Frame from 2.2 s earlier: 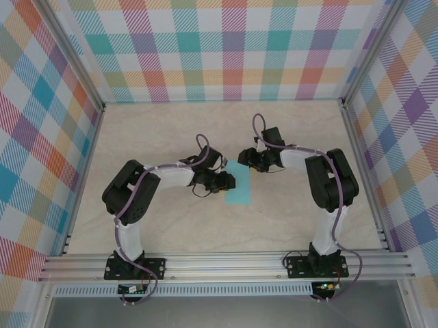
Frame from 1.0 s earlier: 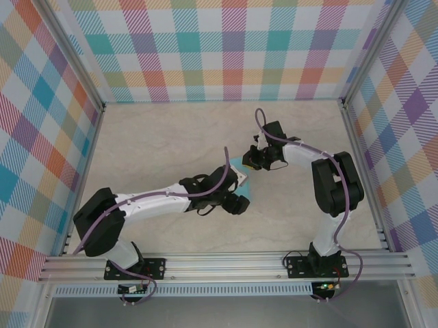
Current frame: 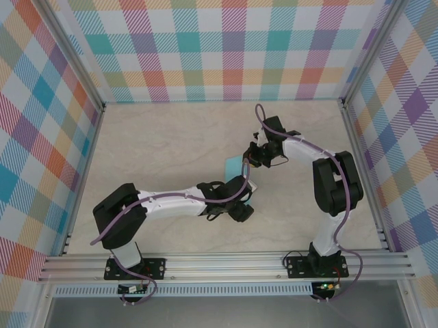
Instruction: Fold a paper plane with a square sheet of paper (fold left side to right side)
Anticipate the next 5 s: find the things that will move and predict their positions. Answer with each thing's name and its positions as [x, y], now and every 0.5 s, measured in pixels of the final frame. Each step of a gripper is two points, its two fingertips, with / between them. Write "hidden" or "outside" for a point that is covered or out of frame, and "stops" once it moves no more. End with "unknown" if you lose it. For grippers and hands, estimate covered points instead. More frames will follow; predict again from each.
robot's left gripper: [234, 197]/[247, 210] [237, 196]/[247, 207] [240, 200]/[242, 202] [242, 201]/[242, 201] [237, 201]/[237, 201] [236, 197]/[236, 197] [233, 192]/[233, 192] [230, 190]/[230, 190] [226, 188]/[226, 188] stops
robot's right gripper: [243, 163]/[243, 163] [243, 163]/[243, 163] [242, 163]/[244, 164] [244, 153]/[257, 158] [266, 183]/[270, 185] [251, 197]/[251, 197] [248, 201]/[248, 201] stops

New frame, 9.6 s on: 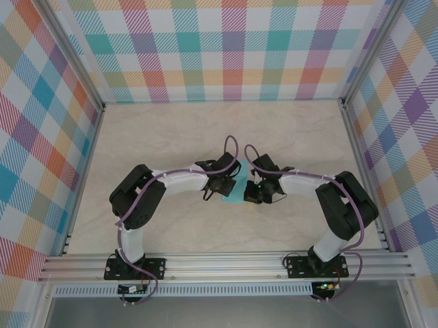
robot's left gripper: [224, 185]/[224, 185] [224, 185]/[224, 185] [224, 185]/[224, 185] [224, 185]/[224, 185] [224, 185]/[224, 185] [224, 185]/[224, 185] [224, 185]/[224, 185] [219, 181]/[224, 184] [227, 192]/[232, 194] [226, 199]/[230, 200] [227, 194]/[231, 195]
robot's right gripper: [246, 200]/[246, 200] [246, 200]/[246, 200] [247, 200]/[248, 200] [241, 184]/[242, 184] [234, 180]/[234, 180] [237, 183]/[237, 183] stops

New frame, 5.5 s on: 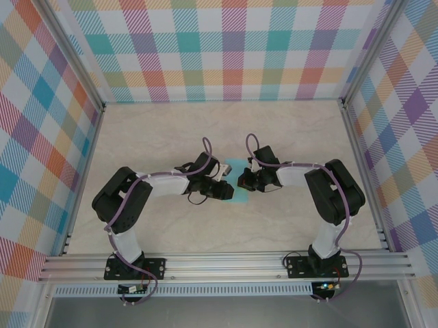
robot's right gripper: [238, 186]/[238, 186] [239, 186]/[239, 186] [239, 186]/[239, 186] [239, 186]/[239, 186] [239, 183]/[239, 183] [233, 196]/[233, 196] [231, 192]/[231, 192] [230, 192]/[230, 192] [233, 190]/[233, 190] [240, 184]/[240, 184] [241, 183]/[241, 183]

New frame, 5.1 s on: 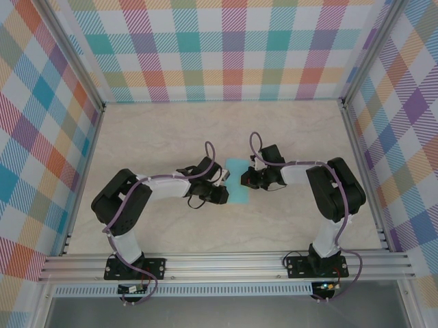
light blue paper sheet: [236, 181] [236, 181] [236, 181] [236, 181] [236, 181] [236, 181] [236, 181] [236, 181] [236, 180] [238, 171] [247, 138]
robot's left gripper: [224, 199]/[226, 200] [235, 193]/[236, 194] [233, 197]/[234, 197] [228, 201]/[229, 201] [220, 205]/[221, 205] [211, 188]/[220, 188] [225, 183]/[229, 182] [226, 183]/[226, 182] [225, 181]/[225, 181] [207, 173]/[217, 170] [199, 154]/[206, 151]
robot's right gripper: [241, 183]/[241, 183] [241, 183]/[241, 183] [241, 183]/[241, 183] [241, 183]/[241, 183] [240, 184]/[240, 184] [240, 168]/[248, 171] [248, 182]/[261, 186] [240, 180]/[250, 186] [233, 178]/[240, 182] [235, 176]/[235, 176] [250, 140]/[251, 140]

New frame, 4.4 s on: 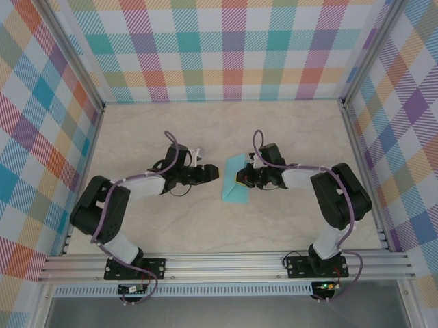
light blue paper sheet: [235, 179] [249, 139] [240, 133] [237, 134] [234, 135] [227, 139] [201, 152] [213, 180] [218, 183] stops
robot's left gripper: [212, 177]/[220, 174] [198, 159]/[207, 156] [214, 152]/[216, 154] [225, 156]/[226, 157] [225, 154]/[226, 155] [218, 158]/[218, 158] [200, 173]/[200, 173] [214, 192]/[214, 192] [227, 194]/[240, 198] [187, 177]/[208, 170] [186, 181]/[199, 171]
robot's right gripper: [235, 180]/[235, 180] [250, 146]/[250, 146] [242, 140]/[242, 140] [238, 140]/[238, 140] [239, 141]/[239, 140] [257, 145]/[275, 146] [295, 172]/[323, 178] [309, 178]/[338, 185] [307, 179]/[336, 185] [255, 171]/[277, 174] [224, 167]/[231, 169]

